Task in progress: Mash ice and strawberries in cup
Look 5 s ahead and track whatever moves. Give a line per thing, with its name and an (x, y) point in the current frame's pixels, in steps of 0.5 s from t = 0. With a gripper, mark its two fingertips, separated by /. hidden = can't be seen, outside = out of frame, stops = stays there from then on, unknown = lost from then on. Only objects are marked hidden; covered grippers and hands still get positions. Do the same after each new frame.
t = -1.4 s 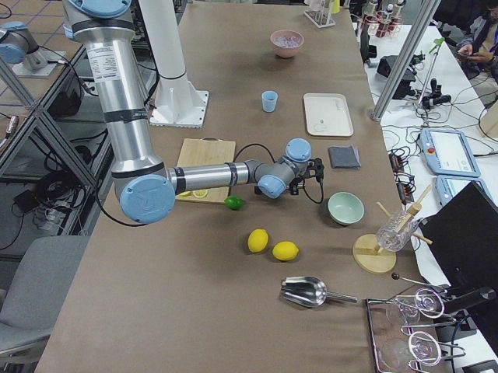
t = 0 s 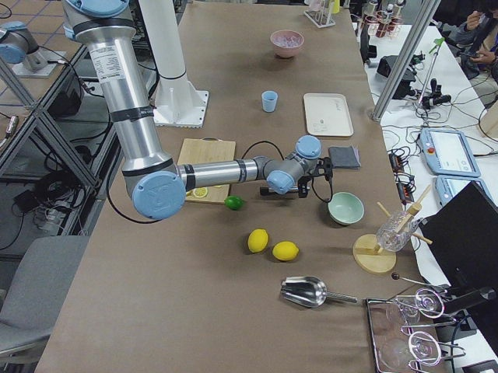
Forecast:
robot's left gripper: outside/(300, 3) outside/(300, 4) outside/(305, 4) outside/(310, 6) (314, 1)/(314, 9) (314, 8)/(314, 16) (312, 11)/(314, 18) (310, 14)/(313, 21) (310, 11)/(312, 19) (306, 5)/(307, 11) (302, 3)/(303, 9)
robot's right gripper: (299, 180)/(301, 194) (308, 179)/(309, 199) (316, 182)/(315, 205) (316, 179)/(315, 203) (312, 187)/(313, 211) (303, 201)/(304, 226) (299, 207)/(302, 231) (299, 205)/(302, 229) (300, 202)/(303, 225) stops

